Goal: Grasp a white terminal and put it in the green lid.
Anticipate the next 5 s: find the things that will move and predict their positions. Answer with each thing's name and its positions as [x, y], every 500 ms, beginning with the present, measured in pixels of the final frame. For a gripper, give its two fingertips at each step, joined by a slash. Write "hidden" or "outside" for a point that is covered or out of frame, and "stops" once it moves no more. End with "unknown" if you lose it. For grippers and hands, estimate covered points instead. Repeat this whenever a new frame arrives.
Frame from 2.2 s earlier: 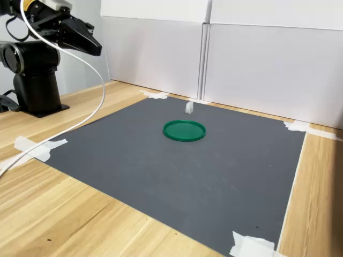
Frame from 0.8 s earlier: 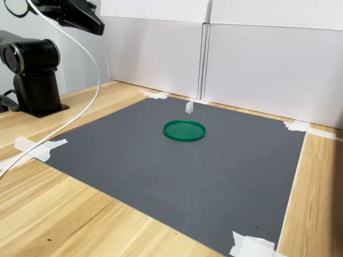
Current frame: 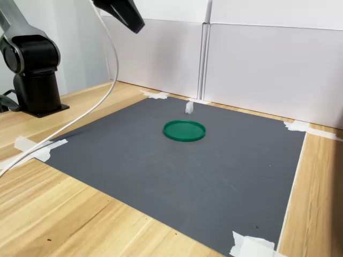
black robot gripper: [140, 29]/[141, 28] [164, 39]/[164, 37] [176, 44]/[173, 44] [184, 52]/[174, 52] [195, 61]/[174, 62] [198, 77]/[174, 76] [198, 95]/[175, 92] [199, 103]/[177, 98] [199, 105]/[177, 100] [196, 107]/[178, 104] [193, 110]/[181, 107]

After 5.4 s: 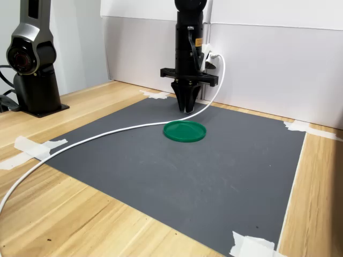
white terminal: [188, 108] [178, 91] [167, 74] [156, 57] [186, 94] [194, 110] [190, 118] [186, 120] [179, 126] stops
black robot gripper: [190, 112]/[182, 110] [178, 95]/[171, 94] [165, 78]/[160, 77] [153, 62]/[150, 60] [182, 99]/[177, 96] [190, 115]/[184, 112] [186, 123]/[181, 119] [185, 122]/[178, 118] [198, 98]/[188, 94] outside outside

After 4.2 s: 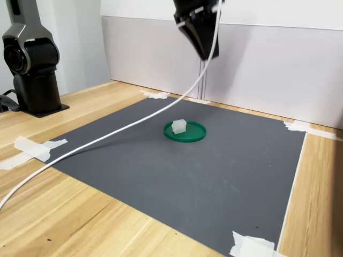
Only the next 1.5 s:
black robot gripper: [214, 57]/[207, 58] outside outside [88, 50]/[91, 48]

